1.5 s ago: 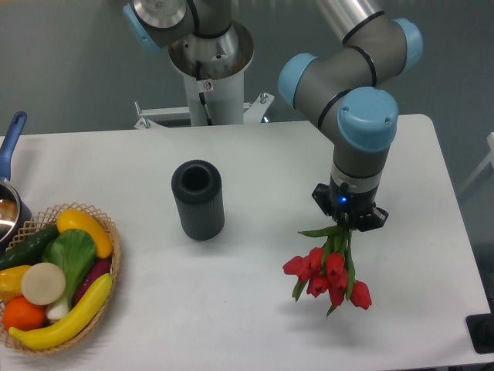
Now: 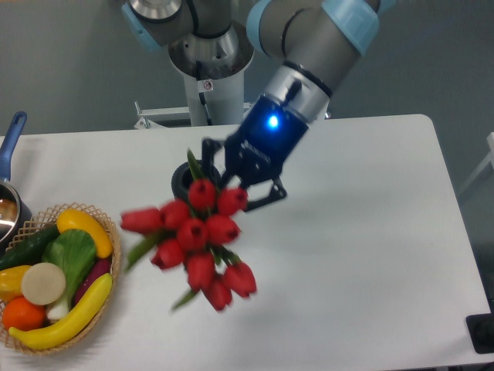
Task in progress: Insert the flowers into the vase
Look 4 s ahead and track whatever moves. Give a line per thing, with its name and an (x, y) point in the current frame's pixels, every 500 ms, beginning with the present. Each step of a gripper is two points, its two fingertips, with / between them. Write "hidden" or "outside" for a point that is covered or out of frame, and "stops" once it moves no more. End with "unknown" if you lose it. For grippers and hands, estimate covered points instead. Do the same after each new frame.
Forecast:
red tulip bouquet: (196, 236) (192, 206) (188, 176) (184, 147) (188, 161) (192, 176) (215, 191) (204, 179) (188, 175)
gripper: (203, 224)/(203, 224) (193, 140)/(193, 140) (195, 149)/(195, 149) (188, 156)/(188, 156) (196, 172)/(193, 170) (201, 186)/(187, 174) (216, 187)/(182, 157) (202, 169)/(168, 141) (201, 163)/(168, 138)

